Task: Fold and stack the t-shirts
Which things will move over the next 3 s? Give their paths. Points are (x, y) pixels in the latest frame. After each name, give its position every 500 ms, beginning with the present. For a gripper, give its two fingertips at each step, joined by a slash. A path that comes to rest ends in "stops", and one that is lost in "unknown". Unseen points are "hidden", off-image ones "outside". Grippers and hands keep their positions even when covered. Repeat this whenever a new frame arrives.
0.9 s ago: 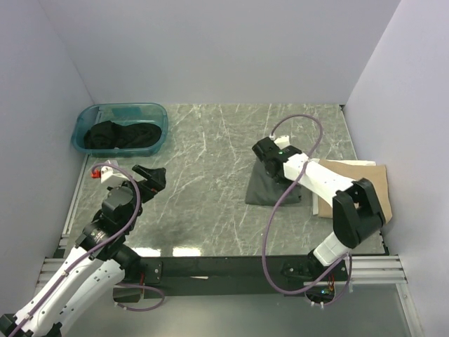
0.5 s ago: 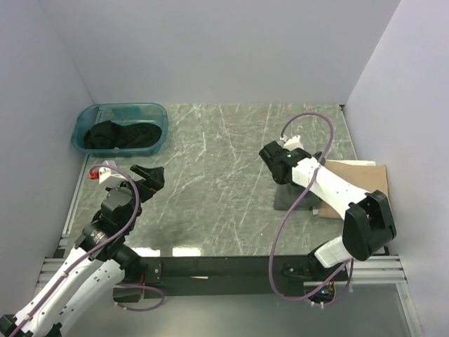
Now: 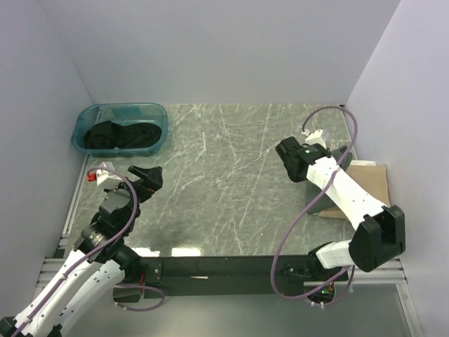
dark grey folded t-shirt: (327, 185) (335, 183) (340, 183) (347, 183) (351, 185) (352, 188) (352, 189)
robot's right gripper: (341, 175)/(341, 175) (346, 173)/(346, 173) (356, 172)/(356, 172) (369, 172)/(369, 172) (361, 175)/(384, 178) (351, 145)/(374, 160) (289, 145)/(304, 151)

